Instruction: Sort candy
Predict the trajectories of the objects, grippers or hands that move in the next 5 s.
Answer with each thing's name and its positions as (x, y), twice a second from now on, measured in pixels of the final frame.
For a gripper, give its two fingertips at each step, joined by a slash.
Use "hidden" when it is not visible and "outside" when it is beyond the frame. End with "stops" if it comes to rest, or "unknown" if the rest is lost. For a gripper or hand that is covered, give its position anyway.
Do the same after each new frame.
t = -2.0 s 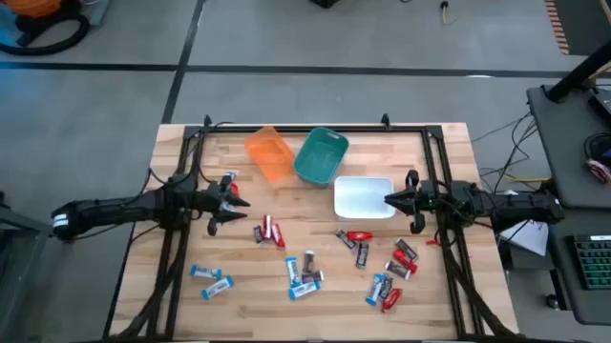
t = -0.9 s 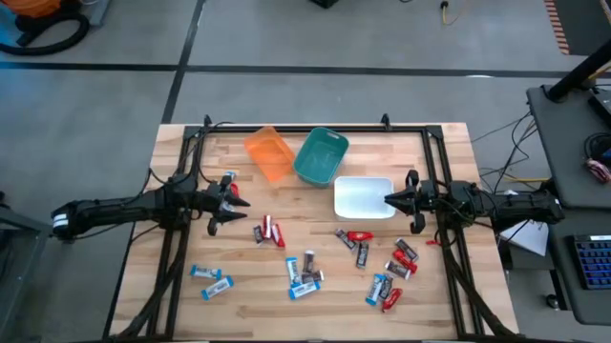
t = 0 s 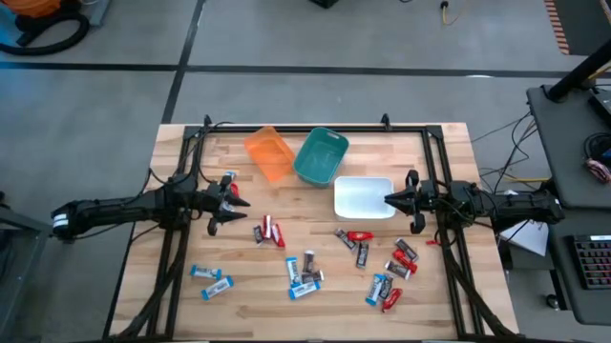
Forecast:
robot's left gripper: (250, 207)/(248, 216) (250, 207)/(248, 216) (246, 195)/(243, 202) (238, 178)/(234, 187) (267, 179)/(268, 187) (264, 183)/(266, 190) (276, 188)/(276, 196) (276, 204)/(275, 213) (276, 212)/(274, 222) stops
robot's right gripper: (381, 203)/(381, 201) (381, 203)/(381, 201) (382, 202)/(381, 201) (383, 205)/(382, 204) (401, 220)/(402, 219) (405, 237)/(406, 236) (402, 239)/(403, 238) (407, 255)/(408, 254) (402, 264)/(406, 258) (404, 265)/(408, 259) (405, 264)/(405, 264)

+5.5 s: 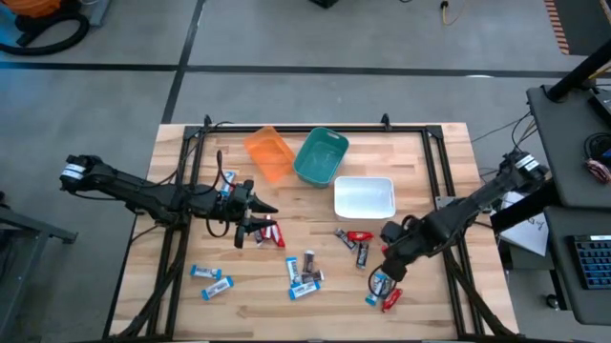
red candy bar: (392, 254) hidden hidden hidden hidden hidden (362, 208) stops
robot's left gripper: (278, 212)/(277, 222) (278, 212)/(277, 222) (278, 212)/(277, 222) (278, 212)/(277, 222) (278, 212)/(277, 221) (278, 212)/(277, 221) (275, 219)/(275, 228) (252, 238)/(255, 243) (246, 232)/(252, 235) (251, 234)/(257, 238) (252, 232)/(258, 236)
robot's right gripper: (393, 254)/(393, 254) (364, 213)/(364, 213) (364, 200)/(364, 199) (365, 200)/(365, 200) (363, 200)/(363, 200) (363, 204)/(363, 198) (358, 199)/(359, 191) (358, 203)/(359, 195) (355, 208)/(356, 200) stops

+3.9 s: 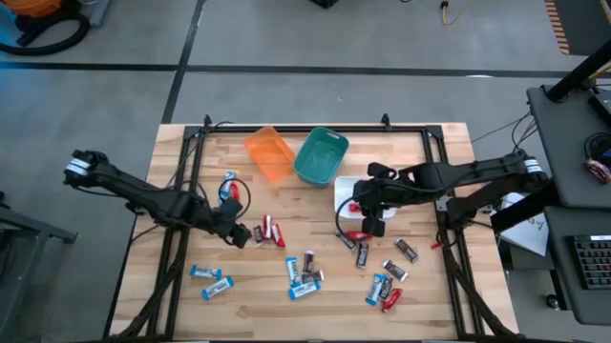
robot's left gripper: (245, 232)/(251, 236) (249, 235)/(255, 239) (252, 232)/(258, 236) (256, 233)/(257, 234) (258, 232)/(258, 232) (259, 229)/(259, 230) (258, 227)/(264, 231) (258, 228)/(262, 231) (261, 229)/(261, 229) (258, 225)/(259, 226) (256, 227)/(264, 233)

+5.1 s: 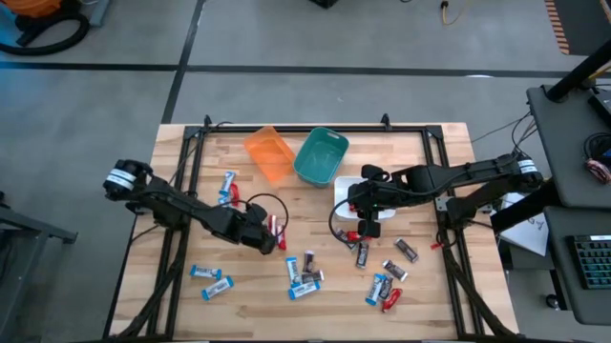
small brown candy bar: hidden hidden hidden (257, 215) (257, 193) hidden hidden (271, 155) stops
robot's left gripper: (257, 228)/(266, 234) (258, 229)/(264, 234) (259, 231)/(259, 231) (258, 210)/(258, 210) (263, 159)/(263, 159) (260, 150)/(260, 150) (264, 147)/(265, 149) (264, 145)/(268, 150) (281, 186)/(281, 192) (284, 221)/(283, 228) (286, 218)/(285, 224)
robot's right gripper: (351, 209)/(352, 202) (351, 209)/(351, 202) (351, 209)/(351, 202) (350, 209)/(351, 201) (349, 209)/(350, 201) (349, 209)/(349, 201) (349, 209)/(350, 201) (363, 215)/(366, 209) (377, 242)/(380, 235) (396, 266)/(400, 260) (400, 274)/(406, 265)

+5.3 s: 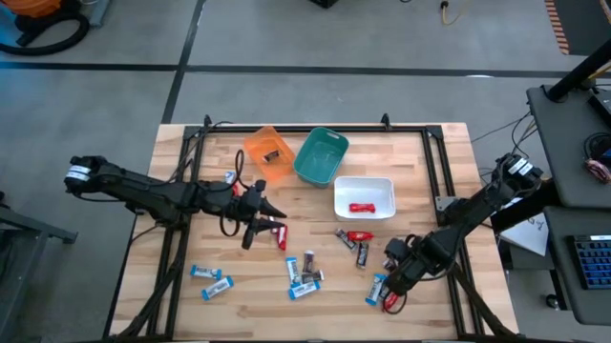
brown candy bar with silver ends: (395, 271) hidden hidden hidden hidden (332, 233) (322, 223) (322, 221) (322, 221) (317, 209) (282, 163)
robot's left gripper: (286, 218)/(285, 224) (288, 216)/(287, 223) (289, 214)/(288, 221) (294, 218)/(294, 224) (303, 222)/(302, 228) (307, 222)/(307, 229) (315, 218)/(314, 225) (325, 221)/(324, 228) (326, 224)/(326, 225) (322, 216)/(322, 216) (278, 155)/(278, 155)
robot's right gripper: (397, 276)/(402, 268) (399, 276)/(404, 268) (398, 272)/(401, 267) (395, 268)/(396, 267) (363, 249)/(364, 248) (326, 230)/(326, 228) (321, 226)/(321, 224) (320, 223)/(321, 222) (321, 224)/(321, 221) (324, 221)/(327, 211) (331, 214)/(335, 204)

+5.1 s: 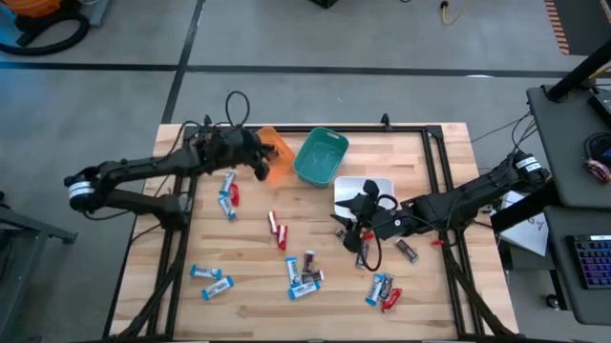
robot's left gripper: (272, 148)/(272, 148) (261, 140)/(261, 140) (265, 141)/(265, 141) (265, 141)/(266, 142) (261, 139)/(264, 143) (271, 146)/(274, 150) (290, 187)/(290, 193) (290, 210)/(289, 216) stops
robot's right gripper: (331, 214)/(335, 204) (331, 214)/(335, 204) (332, 215)/(336, 205) (333, 215)/(337, 206) (333, 216)/(337, 206) (333, 229)/(336, 220) (354, 242)/(357, 236) (383, 275)/(383, 267) (397, 285)/(393, 277) (394, 293)/(390, 284) (381, 292)/(376, 284)

